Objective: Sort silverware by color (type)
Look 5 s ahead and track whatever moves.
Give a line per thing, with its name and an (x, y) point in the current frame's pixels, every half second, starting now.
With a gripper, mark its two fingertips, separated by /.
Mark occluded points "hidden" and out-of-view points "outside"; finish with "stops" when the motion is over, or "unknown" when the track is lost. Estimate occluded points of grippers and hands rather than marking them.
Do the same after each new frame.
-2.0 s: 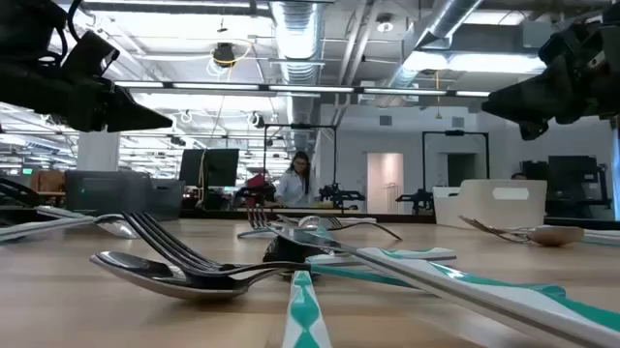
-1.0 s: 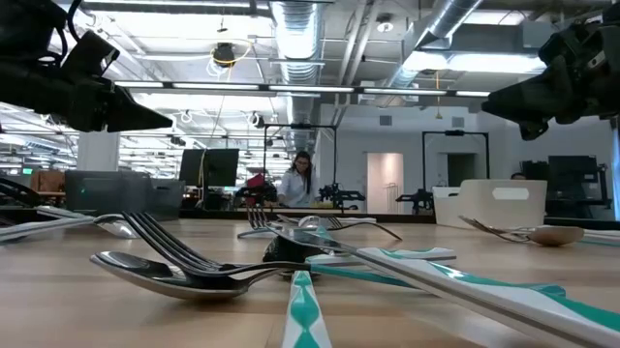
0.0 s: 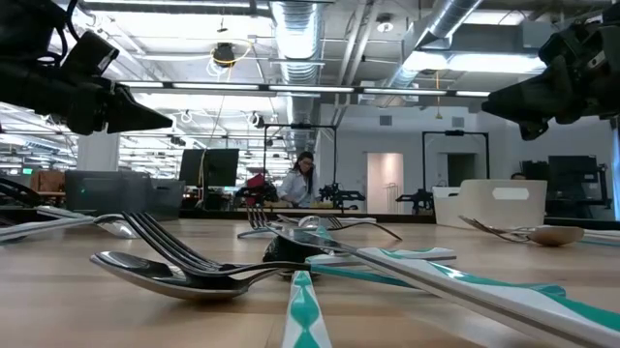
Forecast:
white-handled fork: (545, 232) (545, 232) (545, 232) (545, 232) (545, 232) (545, 232) (545, 223) (504, 165) (477, 134) hidden hidden
robot's left gripper: (171, 125)/(171, 125) (175, 102)/(175, 102) (178, 79)/(178, 78) (191, 110)/(190, 103) (208, 117)/(211, 114) (205, 134)/(209, 129) (202, 131)/(207, 128) (199, 131)/(205, 128) (198, 132)/(204, 130) (189, 149)/(195, 148) (187, 149)/(194, 147)
robot's right gripper: (488, 104)/(482, 112) (477, 97)/(476, 104) (470, 96)/(474, 103) (482, 141)/(488, 149) (573, 194)/(573, 197) (564, 236)/(564, 229) (573, 236)/(573, 235) (482, 148)/(484, 149) (465, 124)/(467, 124) (476, 161)/(479, 160) (477, 185)/(484, 182)

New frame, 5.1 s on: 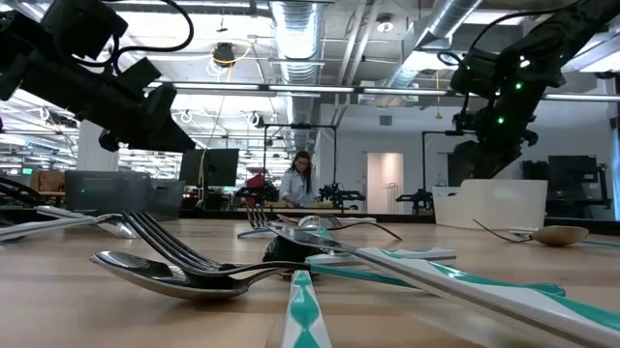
teal-handled fork: (316, 224) (316, 224) (316, 224) (316, 224) (316, 224) (316, 224) (318, 224) (320, 224) (321, 223) (320, 219) (319, 205)
robot's left gripper: (186, 149)/(194, 146) (198, 125)/(203, 120) (165, 169)/(173, 165) (217, 158)/(224, 154) (211, 160)/(219, 159) (206, 162)/(215, 162) (195, 192)/(203, 195) (186, 202)/(194, 204) (193, 189)/(202, 190) (199, 183)/(207, 185) (201, 169)/(208, 170)
robot's right gripper: (478, 184)/(487, 180) (441, 138)/(450, 140) (444, 122)/(448, 129) (387, 152)/(396, 156) (333, 179)/(344, 181) (311, 194)/(323, 197) (325, 218)/(335, 218) (358, 218)/(364, 218) (330, 200)/(337, 201) (335, 219)/(340, 220) (340, 205)/(340, 205)

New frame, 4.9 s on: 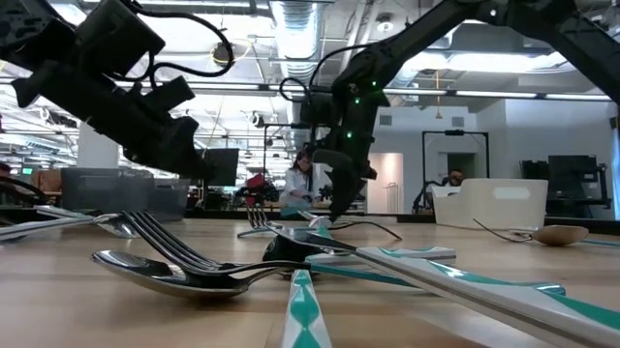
teal-handled fork: (319, 215) (314, 153) (291, 64) (311, 58) (288, 52) (228, 91) (162, 141) hidden hidden hidden hidden
robot's left gripper: (205, 175)/(212, 177) (234, 125)/(240, 120) (299, 75)/(302, 68) (309, 47)/(310, 46) (298, 55)/(298, 55) (160, 85)/(160, 85) (140, 149)/(140, 149) (134, 160)/(139, 161) (202, 103)/(206, 94) (219, 79)/(221, 67) (234, 119)/(238, 111)
robot's right gripper: (339, 214)/(339, 214) (314, 168)/(315, 168) (290, 95)/(290, 96) (314, 94)/(314, 95) (311, 85)/(317, 96) (326, 110)/(337, 123) (334, 128)/(344, 138) (397, 98)/(403, 107) (427, 160)/(430, 163) (509, 160)/(510, 160) (618, 221)/(612, 213)

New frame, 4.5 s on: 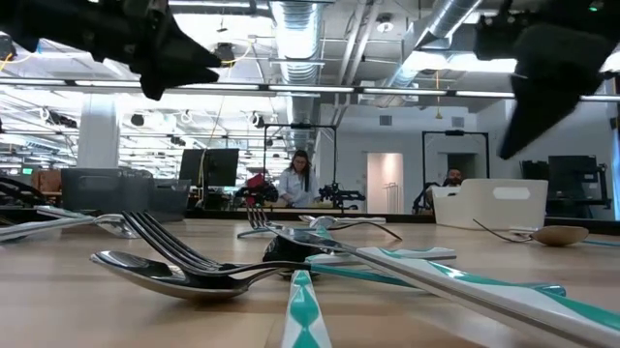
teal-handled fork: (550, 238) (550, 238) (550, 238) (550, 238) (559, 236) (569, 238) (547, 221) (458, 137) (394, 96) (366, 119) (336, 118)
metal spoon: (555, 235) (555, 235) (555, 235) (555, 235) (542, 236) (538, 236) stops
robot's left gripper: (219, 79)/(221, 67) (234, 119)/(238, 111) (254, 98)/(259, 91) (247, 117)/(252, 113) (246, 118)/(252, 114) (243, 117)/(250, 111) (237, 115)/(243, 109) (202, 80)/(208, 69) (225, 120)/(232, 115) (280, 113)/(284, 105) (322, 97)/(328, 87)
robot's right gripper: (509, 160)/(510, 160) (618, 221)/(612, 213) (606, 225)/(599, 218) (578, 234)/(571, 226) (588, 253)/(580, 246) (580, 252)/(567, 248) (590, 250)/(585, 249) (549, 213)/(548, 213) (357, 83)/(357, 83) (351, 113)/(351, 113) (343, 101)/(343, 102)

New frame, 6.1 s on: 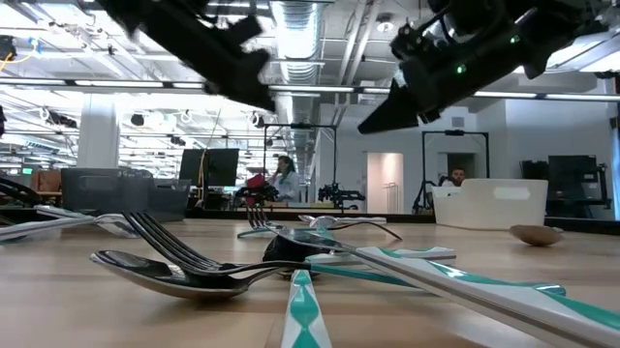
teal-handled fork: (269, 102) (197, 131) (149, 159) hidden hidden hidden hidden hidden hidden hidden hidden
utensil with white and teal handle: (318, 226) (318, 226) (318, 226) (318, 226) (318, 226) (318, 226) (318, 226) (318, 226) (318, 226) (325, 228) (363, 231)
robot's left gripper: (267, 106)/(267, 106) (166, 112)/(166, 112) (151, 159)/(151, 159) (159, 137)/(167, 141) (260, 90)/(263, 84) (253, 88)/(250, 78) (247, 79)/(241, 68) (244, 115)/(244, 106) (216, 123)/(218, 114) (207, 113)/(208, 103) (204, 120)/(205, 114)
robot's right gripper: (360, 132)/(364, 134) (356, 125)/(361, 129) (365, 141)/(369, 143) (396, 151)/(402, 154) (463, 139)/(471, 151) (467, 122)/(477, 143) (577, 147)/(583, 161) (371, 171)/(387, 175) (316, 208)/(331, 209) (312, 220)/(329, 224) (347, 243)/(359, 244)

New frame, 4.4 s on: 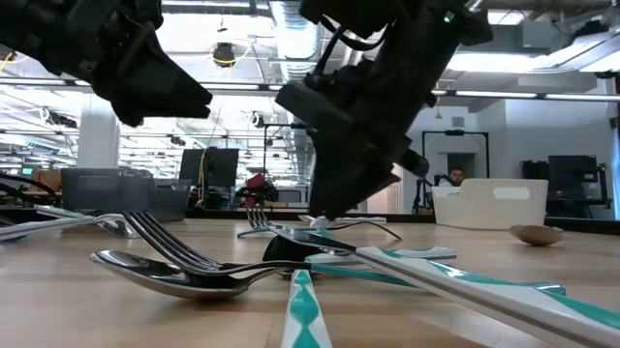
utensil with white and teal handle: (318, 226) (355, 234) (399, 220) (305, 89) (279, 73) (270, 76) (190, 88) (53, 102) hidden hidden hidden
robot's left gripper: (208, 113)/(210, 102) (204, 120)/(205, 113) (202, 122)/(203, 117) (221, 76)/(223, 63) (233, 42)/(235, 26) (238, 35)/(238, 34) (188, 40)/(188, 40) (54, 13)/(54, 13) outside outside outside
robot's right gripper: (311, 214)/(328, 218) (339, 239)/(355, 241) (350, 214)/(355, 214) (267, 63)/(271, 65) (263, 67)/(267, 67) (262, 66)/(270, 68) (266, 29)/(288, 39) (283, 28)/(301, 31) outside (378, 90)/(388, 93) (540, 158)/(543, 152)

